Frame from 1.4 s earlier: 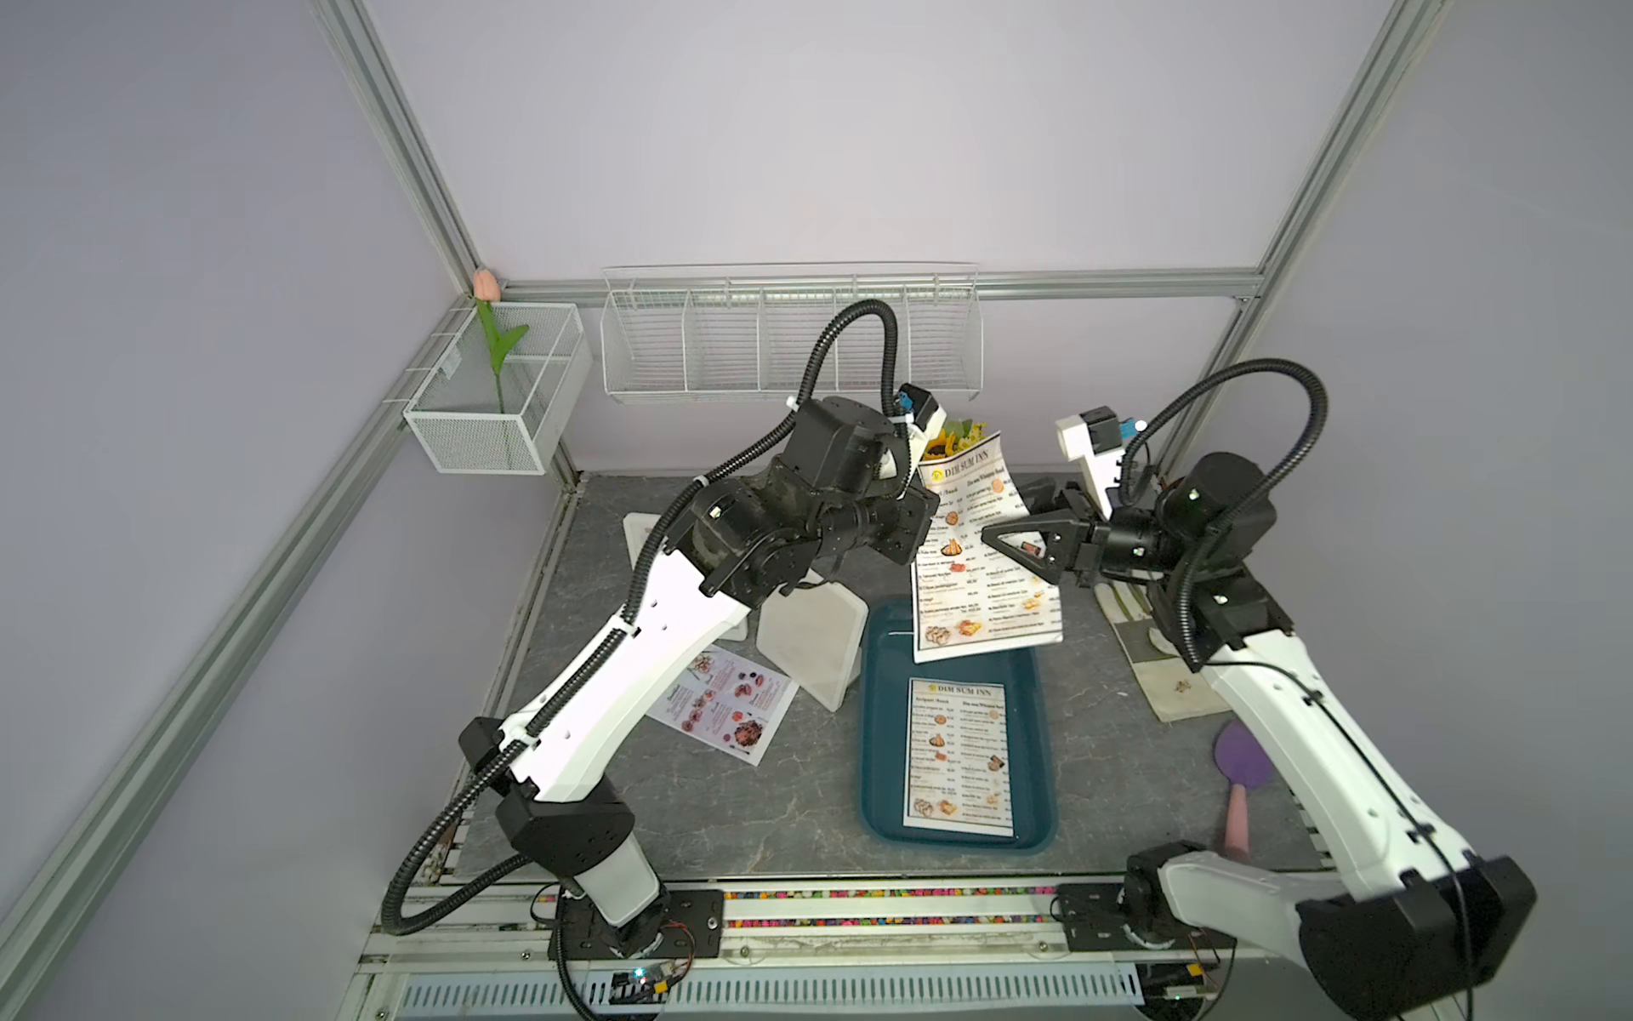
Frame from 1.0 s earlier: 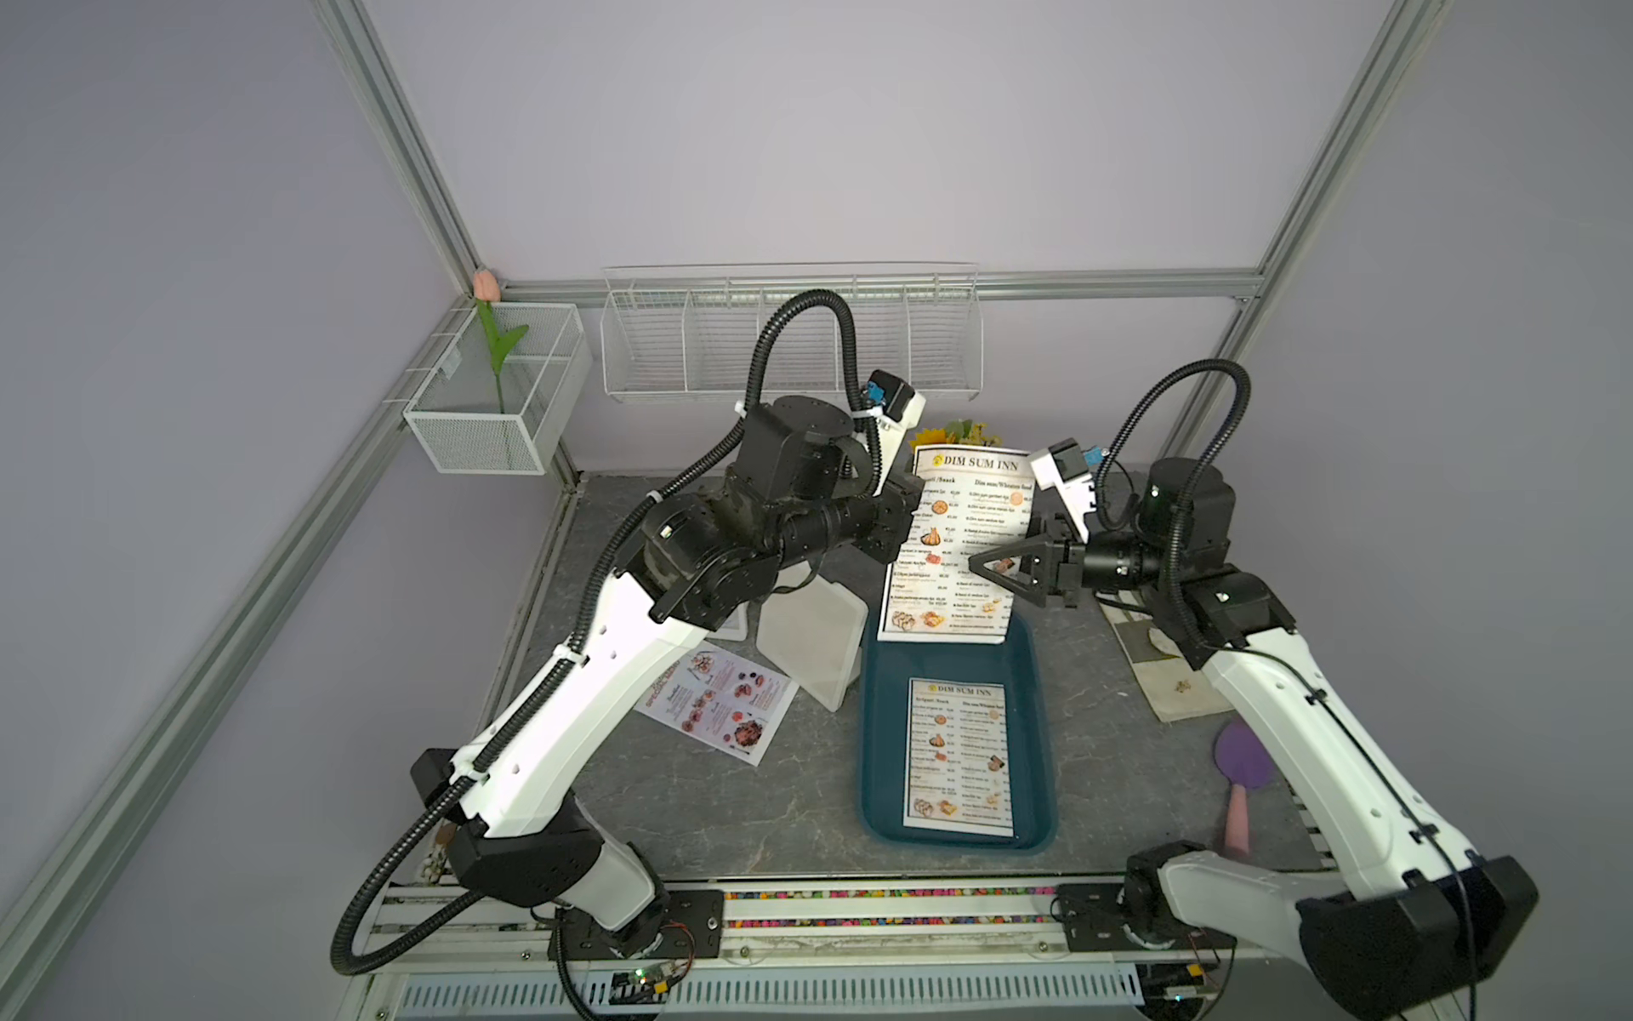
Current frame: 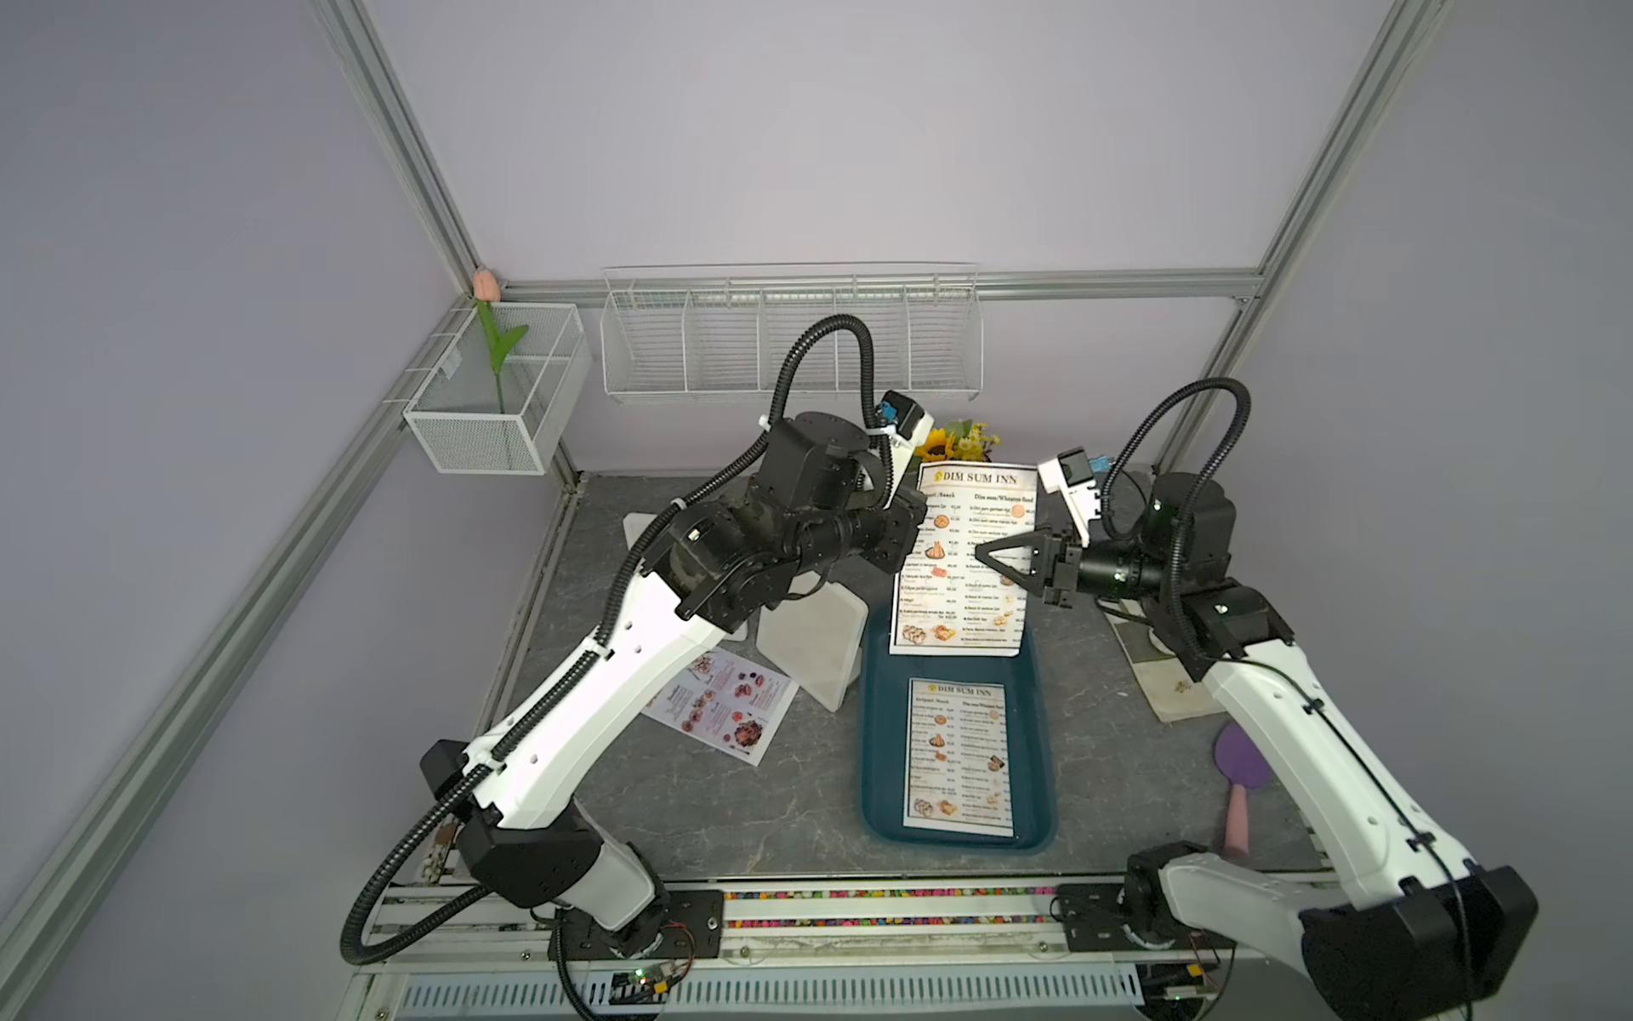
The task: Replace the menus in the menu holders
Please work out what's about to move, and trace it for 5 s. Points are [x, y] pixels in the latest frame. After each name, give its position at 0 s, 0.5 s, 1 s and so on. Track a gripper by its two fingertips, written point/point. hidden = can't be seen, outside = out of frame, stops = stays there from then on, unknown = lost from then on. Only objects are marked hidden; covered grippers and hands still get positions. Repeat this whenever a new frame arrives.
dim sum menu sheet: [964, 559] [963, 569] [961, 579] [959, 590] [914, 652] [888, 683] [878, 693] [878, 699] [885, 698] [904, 685] [936, 636]
left gripper: [914, 533]/[908, 539] [878, 556]/[868, 560] [842, 579]/[827, 581] [806, 602]/[786, 602] [814, 621]/[793, 621] [810, 625]/[791, 625] [795, 621]/[778, 621] [764, 627]/[751, 627] [749, 630]/[736, 630] [752, 630]/[739, 630] [794, 614]/[784, 617]
right gripper: [975, 549]/[977, 554] [973, 544]/[978, 553] [971, 539]/[979, 552] [970, 533]/[980, 551] [953, 590]/[967, 608] [918, 632]/[932, 650] [871, 666]/[884, 684] [834, 700]/[851, 715] [849, 709]/[859, 717] [884, 700]/[890, 706] [932, 645]/[936, 650]

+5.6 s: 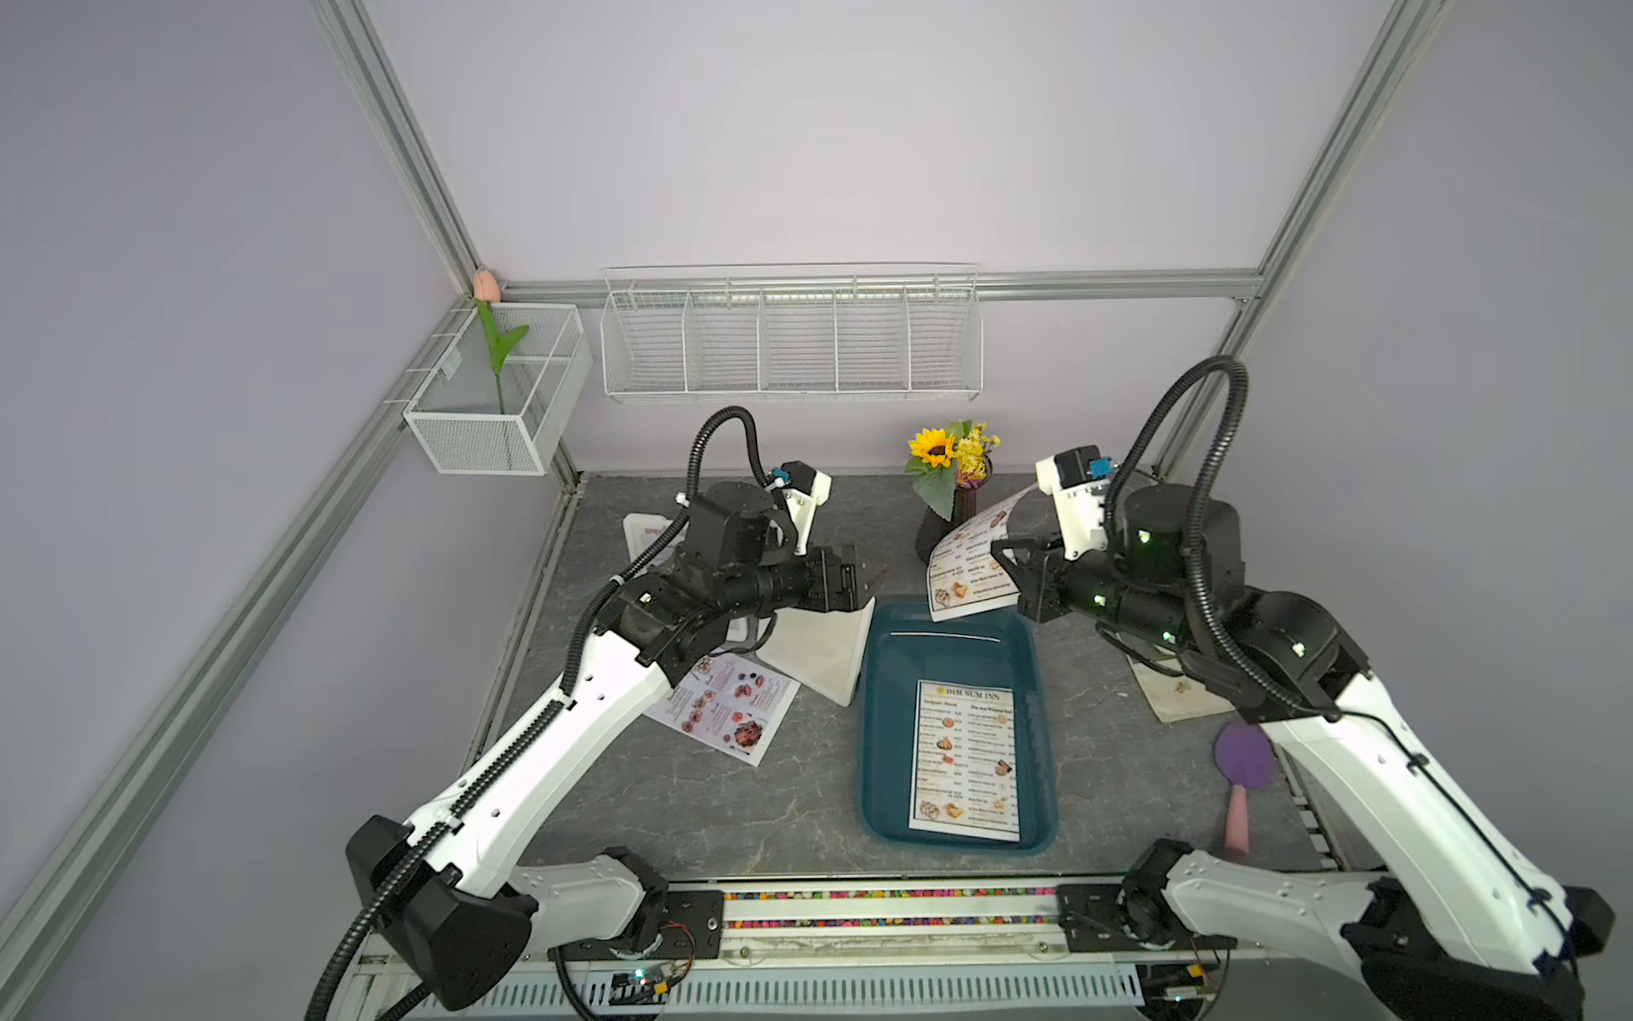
dim sum menu sheet: [980, 556] [936, 541] [914, 554] [892, 548] [875, 545] [862, 544] [862, 533] [860, 535] [857, 533] [857, 549] [869, 534]
left gripper: [873, 582]/[867, 590] [875, 536]/[870, 546] [873, 541]/[867, 551] [849, 519]/[840, 566] [845, 499]/[825, 561] [855, 481]/[818, 542] [845, 477]/[821, 518] [836, 496]/[828, 509] [827, 508]/[824, 513] [832, 516]/[829, 521] [856, 518]/[853, 523]
right gripper: [990, 546]/[993, 551] [959, 528]/[962, 533] [914, 528]/[916, 533] [897, 521]/[900, 526] [887, 528]/[890, 533] [881, 545]/[884, 550] [905, 545]/[907, 550] [911, 544]/[914, 549] [908, 549]/[911, 554] [903, 562]/[906, 567] [901, 578]/[903, 583]

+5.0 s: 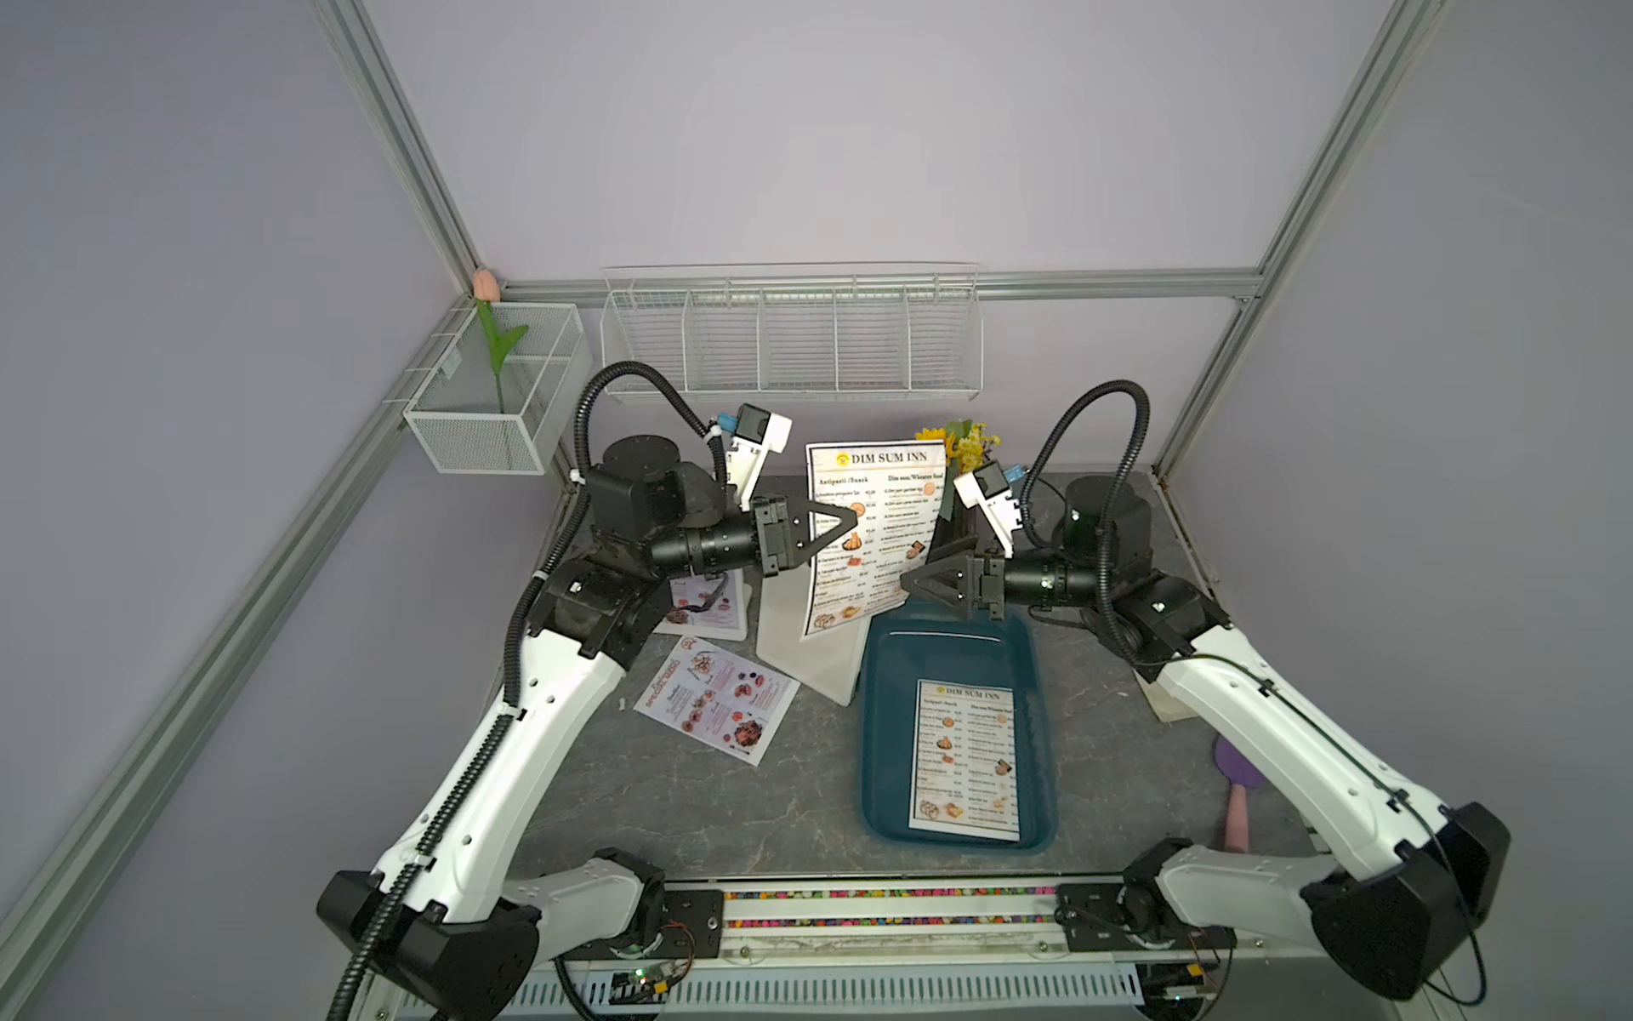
dim sum menu sheet: [870, 533] [885, 546] [890, 549] [907, 545] [931, 540] [930, 534] [909, 521] [905, 518] [897, 527] stops
left gripper: [857, 518]/[855, 523] [870, 523]/[867, 528] [870, 523]/[867, 528] [819, 553]/[812, 560] [788, 606]/[773, 607] [808, 605]/[790, 605] [801, 601]/[784, 601] stops
right gripper: [901, 579]/[903, 585] [914, 559]/[916, 564] [916, 549]/[919, 554] [920, 545]/[923, 550] [938, 544]/[940, 549] [931, 542]/[934, 547] [914, 527]/[917, 532] [910, 521]/[913, 526] [907, 525]/[909, 530] stops

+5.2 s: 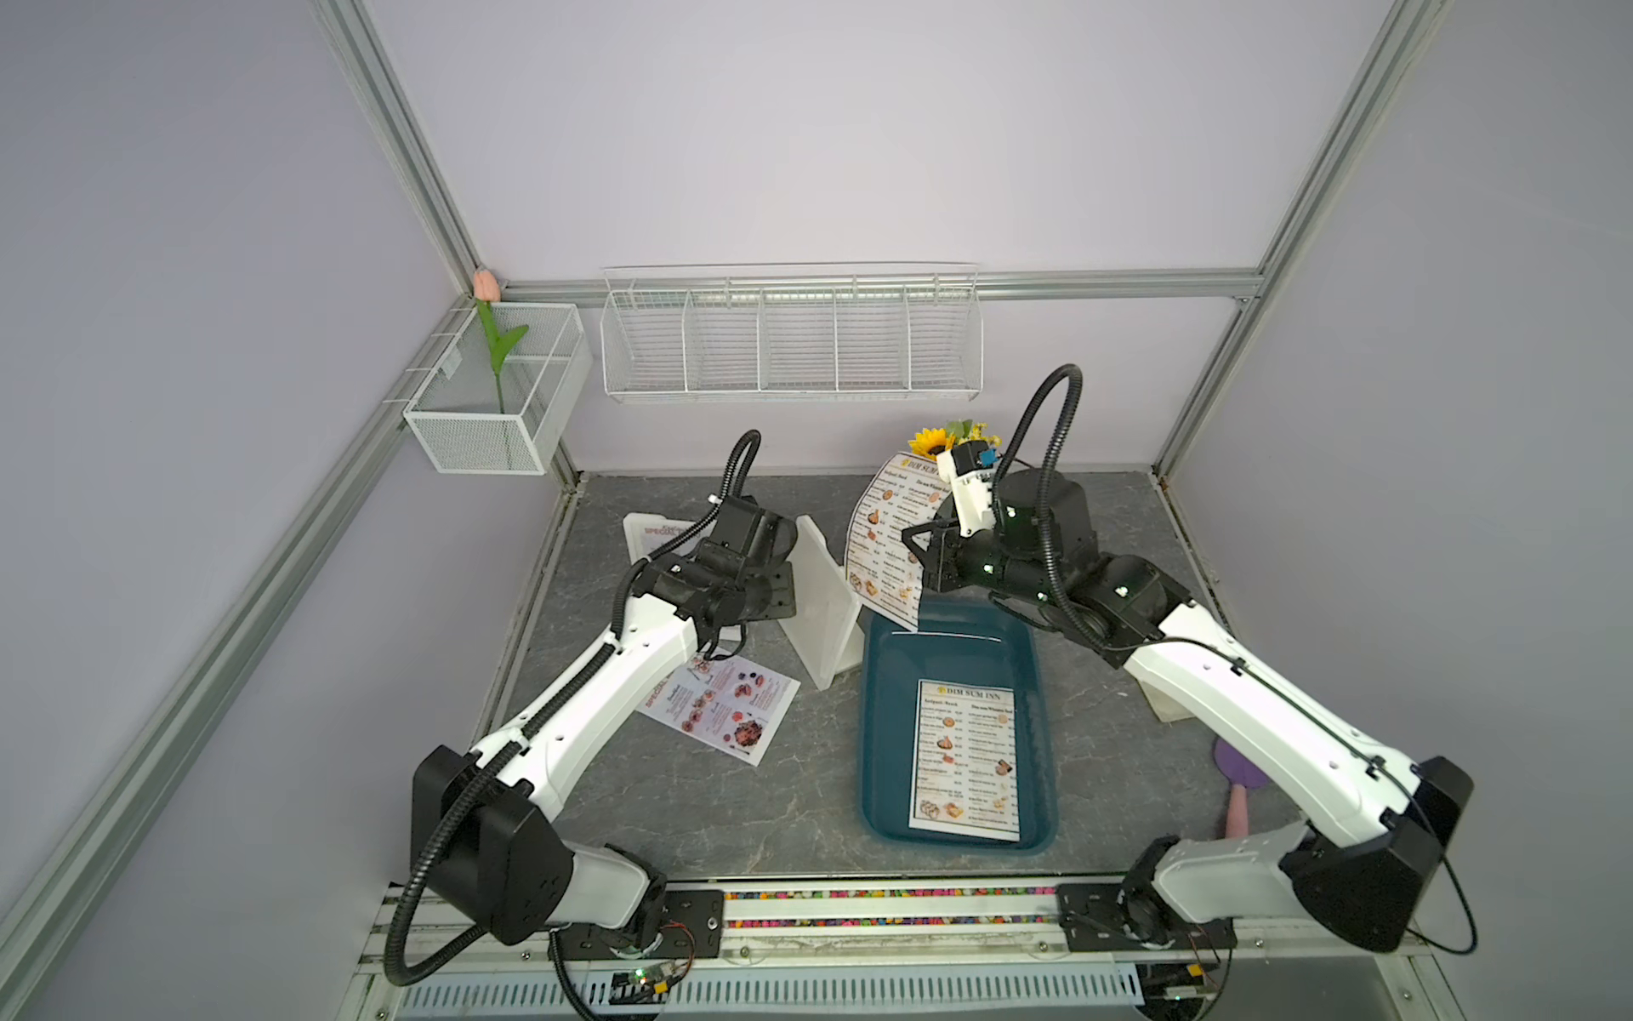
dim sum menu sheet: [893, 539] [873, 560] [878, 544] [880, 544] [882, 530] [876, 523] [864, 518] [850, 500] [842, 500] stops
right gripper: [901, 531]/[903, 536] [883, 538]/[886, 543] [890, 528]/[893, 533] [893, 528]/[895, 533] [892, 519]/[895, 524] [885, 514]/[887, 519] [871, 510]/[873, 515] [855, 500]/[857, 505] [845, 503]/[847, 508] [842, 514]/[845, 519] [844, 517]/[846, 522]

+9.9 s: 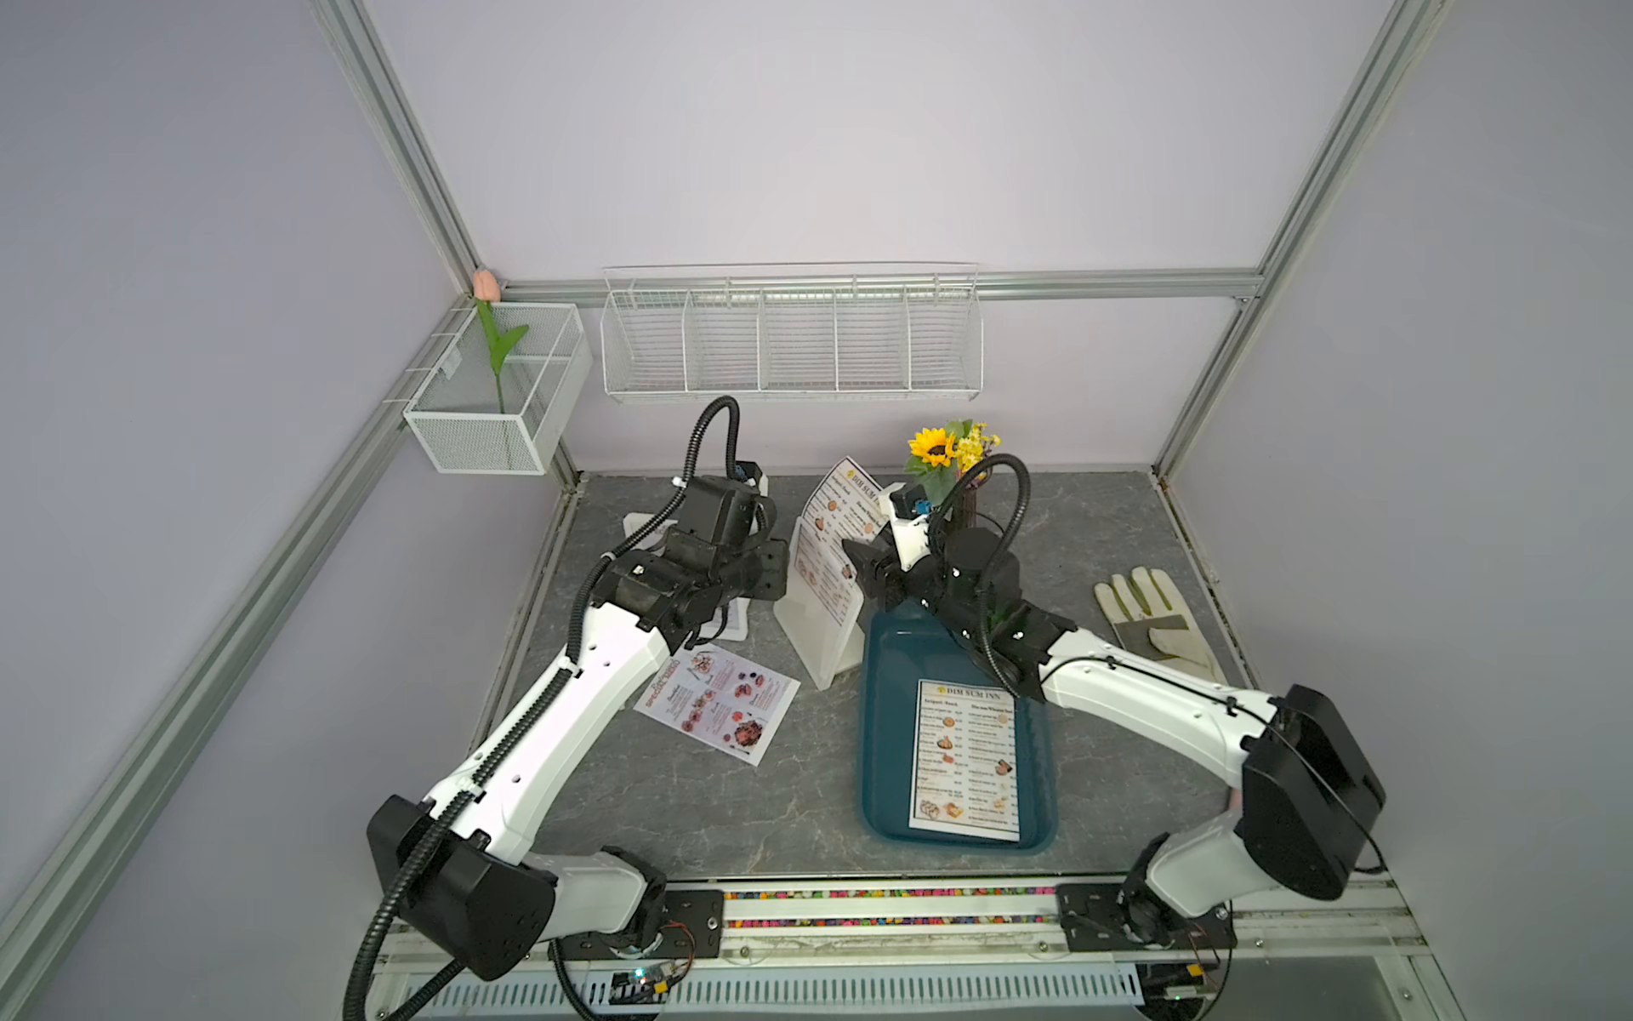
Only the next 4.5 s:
dim sum menu sheet: [837, 536] [833, 536] [828, 547] [824, 562] [824, 562] [824, 574] [822, 579] [819, 595] stops

